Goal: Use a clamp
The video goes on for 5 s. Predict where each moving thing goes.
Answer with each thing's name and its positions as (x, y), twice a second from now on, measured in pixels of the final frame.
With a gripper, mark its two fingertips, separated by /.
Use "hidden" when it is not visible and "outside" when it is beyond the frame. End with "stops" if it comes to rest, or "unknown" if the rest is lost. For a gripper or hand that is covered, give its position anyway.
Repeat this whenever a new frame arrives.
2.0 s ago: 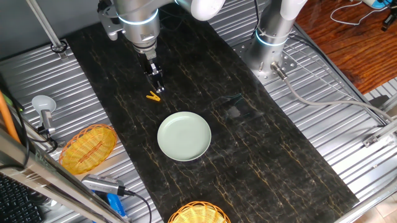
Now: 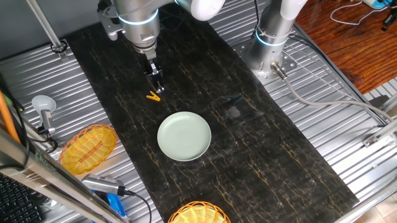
gripper: (158, 90)/(147, 70) (158, 90)/(146, 71) (157, 86)/(149, 78) (153, 83)/(153, 82) (153, 85)/(153, 85) (155, 84)/(151, 85) (157, 77)/(148, 82) stops

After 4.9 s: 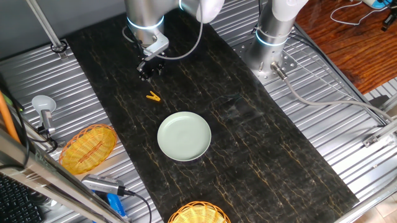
gripper: (156, 75)/(149, 81) (156, 75)/(149, 81) (156, 76)/(149, 82) (155, 79)/(148, 85) (154, 84)/(148, 90) (153, 86)/(147, 92) (151, 89)/(145, 96) (152, 91)/(145, 99) (154, 90)/(145, 100) stops

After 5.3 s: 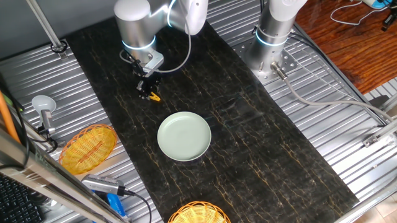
yellow clothespin: (154, 97) (154, 97) (154, 97) (154, 95) (153, 94) (153, 92) (152, 90) (151, 89) (150, 88) stops
gripper: (156, 91)/(147, 100) (154, 93)/(149, 99) (154, 94)/(150, 98) (153, 95)/(151, 97) (153, 92)/(150, 93) (153, 90)/(150, 91) (153, 87)/(150, 87) (153, 85)/(150, 85) stops

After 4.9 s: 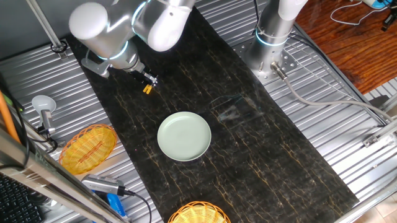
yellow clothespin: (148, 88) (148, 88) (148, 88) (148, 88) (148, 87) (150, 90) (154, 96) (158, 100) (162, 104) stops
gripper: (152, 84)/(150, 83) (152, 85)/(149, 83) (152, 85)/(150, 83) (152, 85)/(149, 83) (152, 85)/(150, 83) (154, 87)/(152, 86) (163, 95)/(161, 93) (166, 100)/(164, 98) stops

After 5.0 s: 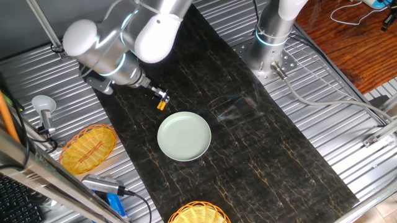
yellow clothespin: (163, 104) (164, 103) (167, 109) (170, 111) (170, 111) (170, 112) (171, 112) (172, 114) stops
gripper: (166, 100)/(163, 99) (167, 99)/(164, 98) (173, 107)/(171, 106) (174, 109)/(172, 107) (173, 108)/(171, 107) (173, 109)/(170, 108) (173, 109)/(171, 108) (174, 111)/(172, 110) stops

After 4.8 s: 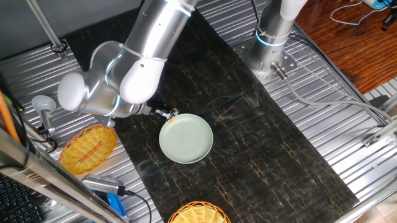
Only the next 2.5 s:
gripper: (175, 113)/(173, 111) (175, 113)/(173, 111) (176, 113)/(172, 111) (176, 113)/(171, 110) (178, 112)/(169, 106) (175, 101)/(172, 98)

